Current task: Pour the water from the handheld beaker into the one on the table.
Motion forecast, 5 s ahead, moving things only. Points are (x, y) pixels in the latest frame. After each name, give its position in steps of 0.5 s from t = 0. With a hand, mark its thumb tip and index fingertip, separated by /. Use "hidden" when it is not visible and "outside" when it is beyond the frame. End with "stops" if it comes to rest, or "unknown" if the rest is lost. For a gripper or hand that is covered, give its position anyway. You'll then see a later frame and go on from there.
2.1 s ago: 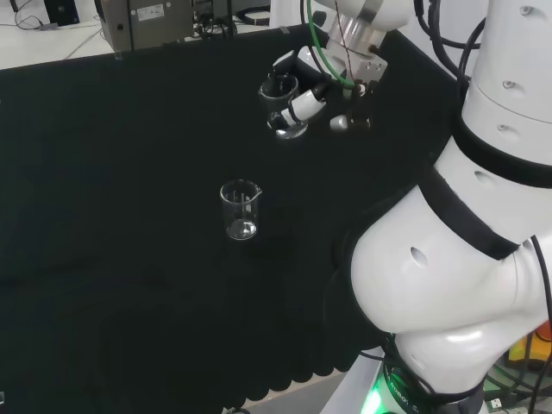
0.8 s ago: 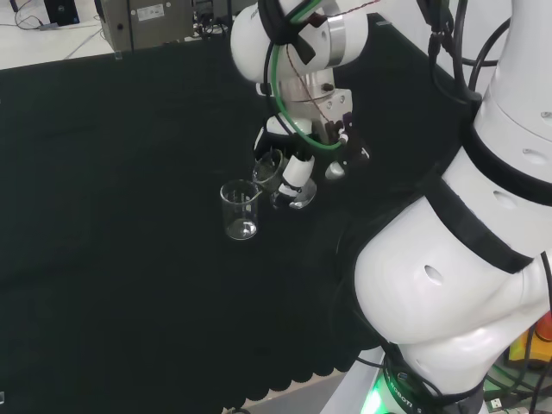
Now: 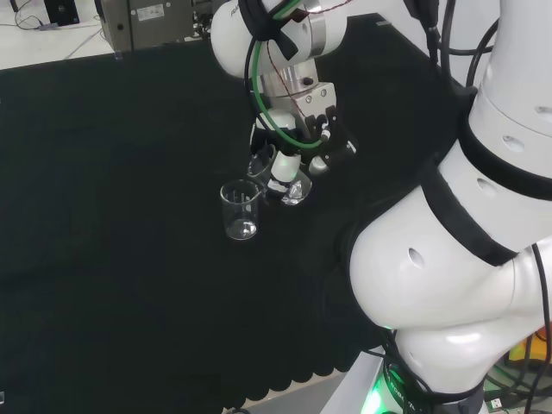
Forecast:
clear glass beaker: (279, 177) (280, 178) (271, 181) (273, 179) (273, 177) (273, 176) (272, 176) (270, 176) stops
five-fingered robot hand: (271, 199)/(254, 156) (274, 199)/(254, 160) (268, 200)/(242, 167) stops

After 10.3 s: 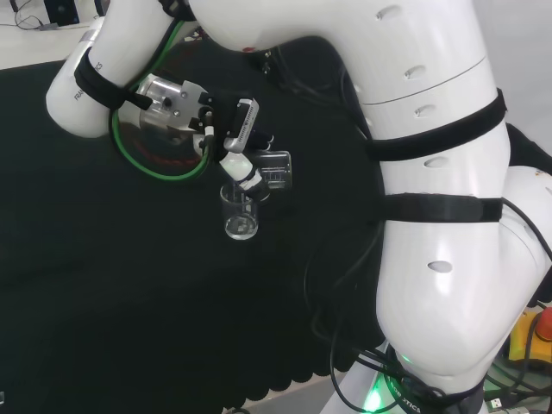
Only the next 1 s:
five-fingered robot hand: (264, 197)/(240, 164) (262, 192)/(239, 157) (258, 189)/(235, 153)

